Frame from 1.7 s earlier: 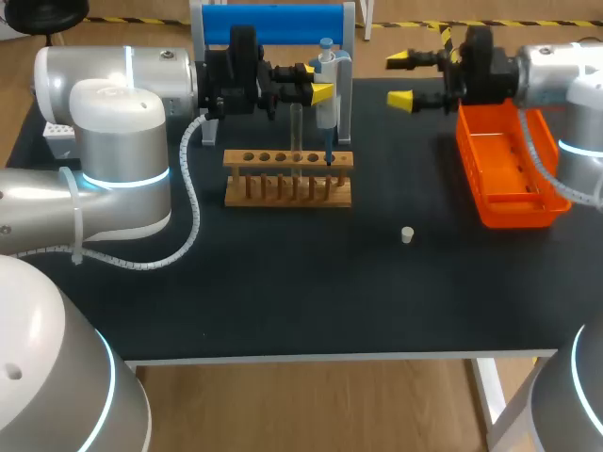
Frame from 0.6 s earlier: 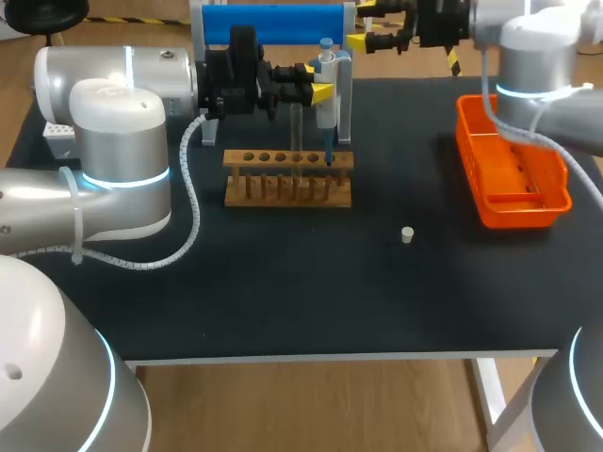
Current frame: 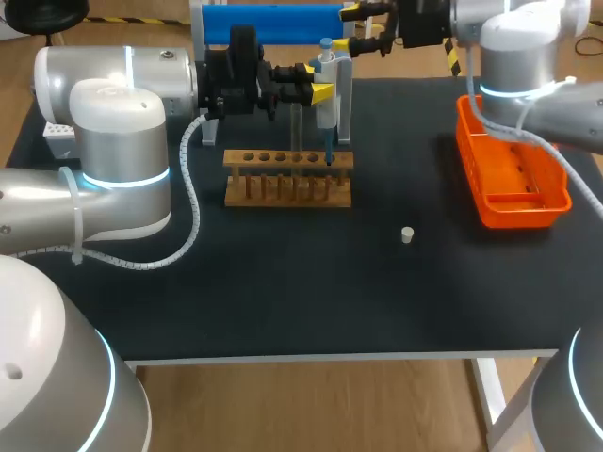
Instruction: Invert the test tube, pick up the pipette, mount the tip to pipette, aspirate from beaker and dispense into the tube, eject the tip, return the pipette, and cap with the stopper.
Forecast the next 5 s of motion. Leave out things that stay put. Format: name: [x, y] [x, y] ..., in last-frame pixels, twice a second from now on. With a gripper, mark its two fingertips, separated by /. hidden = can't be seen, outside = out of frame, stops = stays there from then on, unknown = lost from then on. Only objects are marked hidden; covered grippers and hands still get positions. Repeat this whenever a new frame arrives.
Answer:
white and blue pipette: [328, 97] [328, 97] [312, 91] [285, 81] [245, 72] [203, 64] [198, 53] [202, 46] [206, 41] hidden hidden
robot's left gripper: [329, 77]/[333, 86] [329, 77]/[333, 86] [329, 77]/[333, 86] [296, 64]/[301, 73] [235, 49]/[241, 57] [203, 45]/[211, 51] [198, 31]/[207, 36] [200, 22]/[210, 27] [203, 15]/[214, 18] [211, 12]/[222, 15] [213, 15]/[225, 18]

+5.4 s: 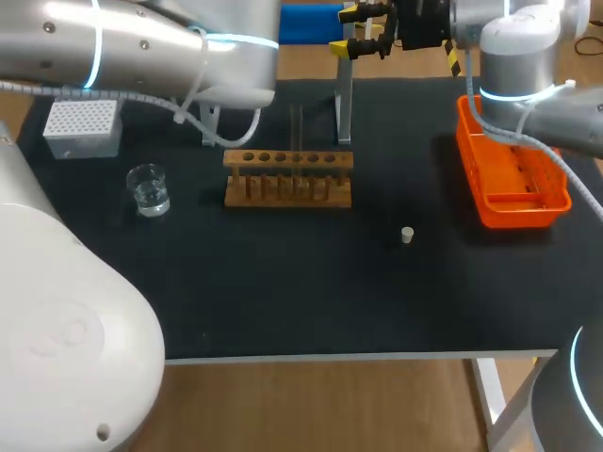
robot's left gripper: [212, 19]/[223, 21] [213, 20]/[224, 22] [214, 23]/[226, 25] [206, 24]/[237, 28] [209, 5]/[253, 14] [230, 14]/[268, 35] [236, 37]/[261, 71] [254, 63]/[277, 97] [257, 71]/[278, 104] [252, 67]/[274, 97] [263, 71]/[275, 106]

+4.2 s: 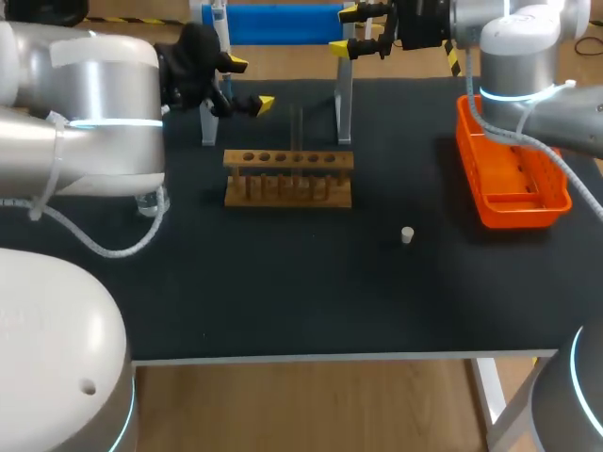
robot's left gripper: [248, 68]/[271, 99] [255, 63]/[274, 96] [270, 79]/[278, 113] [284, 94]/[290, 127] [295, 105]/[301, 137] [304, 108]/[310, 140] [304, 116]/[313, 146] [308, 118]/[317, 148] stops
robot's right gripper: [327, 47]/[335, 19] [327, 47]/[335, 19] [327, 47]/[335, 19] [327, 47]/[335, 19] [327, 47]/[335, 19] [327, 47]/[335, 19] [327, 47]/[335, 19] [327, 47]/[335, 19] [327, 47]/[335, 19] [327, 47]/[335, 19] [339, 59]/[346, 31]

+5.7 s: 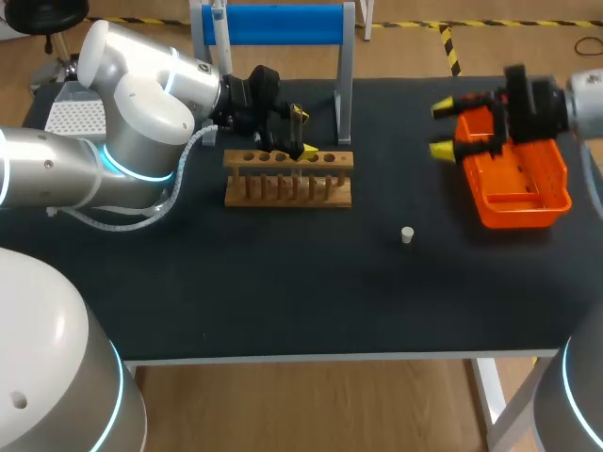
robot's right gripper: [426, 147]/[427, 113] [428, 213]/[433, 179] [423, 235]/[437, 201] [417, 246]/[433, 214] [408, 250]/[425, 219] [398, 251]/[415, 221] [395, 246]/[410, 224] [397, 242]/[406, 228] stops

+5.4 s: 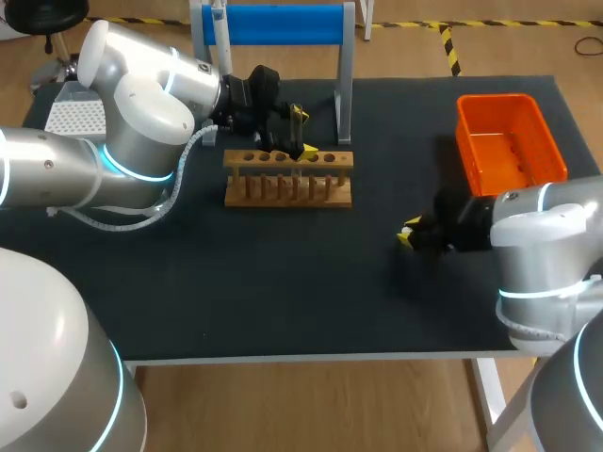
small white stopper: [407, 234] [403, 215] [396, 183] [390, 160] [386, 142] [381, 132] [360, 115] [333, 101] [311, 94] [300, 91] [297, 92]
robot's right gripper: [397, 238]/[403, 230] [397, 236]/[401, 230] [388, 199]/[391, 192] [376, 143]/[377, 135] [377, 140]/[377, 133] [377, 139]/[377, 131] [353, 119]/[353, 112] [325, 101]/[325, 94] [304, 98]/[304, 91] [292, 96]/[292, 89] [291, 98]/[290, 92]

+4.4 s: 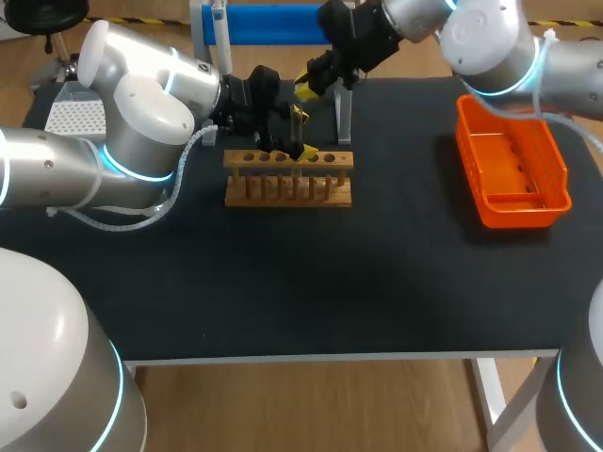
small white stopper: [301, 91] [297, 91] [296, 95] [295, 98] [295, 98] [296, 101] stops
robot's right gripper: [294, 96]/[294, 90] [291, 97]/[290, 91] [288, 102]/[288, 96] [287, 104]/[287, 98] [287, 101]/[286, 95] [288, 106]/[288, 99] [288, 112]/[287, 106] [291, 121]/[290, 103] [304, 117]/[300, 86] [304, 104]/[301, 91] [298, 96]/[298, 96]

